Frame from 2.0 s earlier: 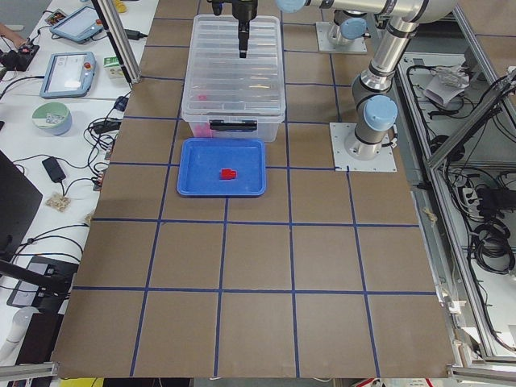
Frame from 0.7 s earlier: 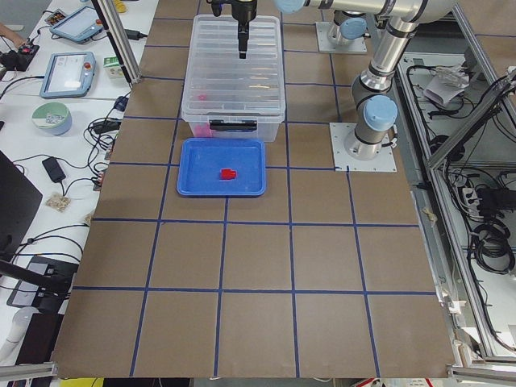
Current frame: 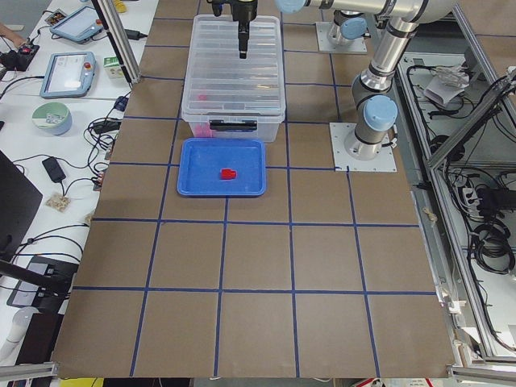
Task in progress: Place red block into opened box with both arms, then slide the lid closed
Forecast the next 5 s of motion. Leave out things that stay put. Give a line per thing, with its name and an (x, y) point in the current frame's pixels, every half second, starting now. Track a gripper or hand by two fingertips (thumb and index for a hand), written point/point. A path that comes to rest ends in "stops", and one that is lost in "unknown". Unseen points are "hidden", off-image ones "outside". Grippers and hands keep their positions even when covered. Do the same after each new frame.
red block: (228, 174) (228, 174) (228, 174) (228, 174) (228, 174) (228, 174) (228, 174) (226, 161) (227, 146) (235, 130) (244, 115)
clear plastic lid: (235, 64) (235, 59) (236, 40) (237, 28) stops
black robot gripper: (243, 59)/(243, 54) (238, 66)/(238, 61) (232, 109)/(232, 103) (228, 144)/(228, 137) (227, 160)/(227, 152) (226, 177)/(226, 167) (223, 182)/(224, 173) (220, 167)/(220, 159) (219, 151)/(220, 145) (228, 136)/(229, 130) (238, 120)/(238, 114)
human hand: (19, 47)/(27, 45) (19, 47)/(27, 45) (19, 47)/(27, 45) (19, 47)/(27, 45) (19, 47)/(27, 45) (19, 47)/(27, 45) (17, 46)/(26, 44) (23, 39)/(30, 37) (27, 34)/(33, 31) stops

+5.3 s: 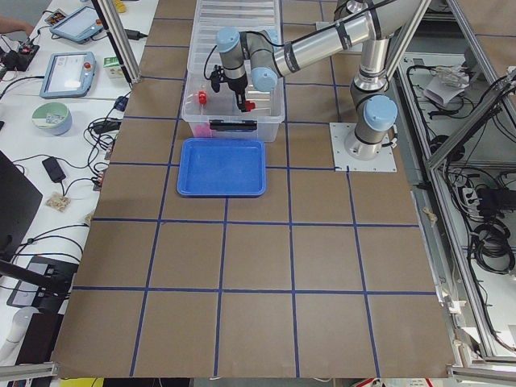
clear plastic lid: (237, 28) (237, 28) (237, 28) (237, 28) (237, 28) (237, 28) (237, 28) (237, 33) (236, 44) (236, 56) (235, 61)
black robot gripper: (243, 111)/(244, 106) (245, 117)/(246, 111) (248, 122)/(248, 116) (244, 104)/(244, 99) (240, 86)/(240, 82) (240, 74)/(240, 70) (242, 64)/(242, 60) (243, 59)/(243, 54) stops

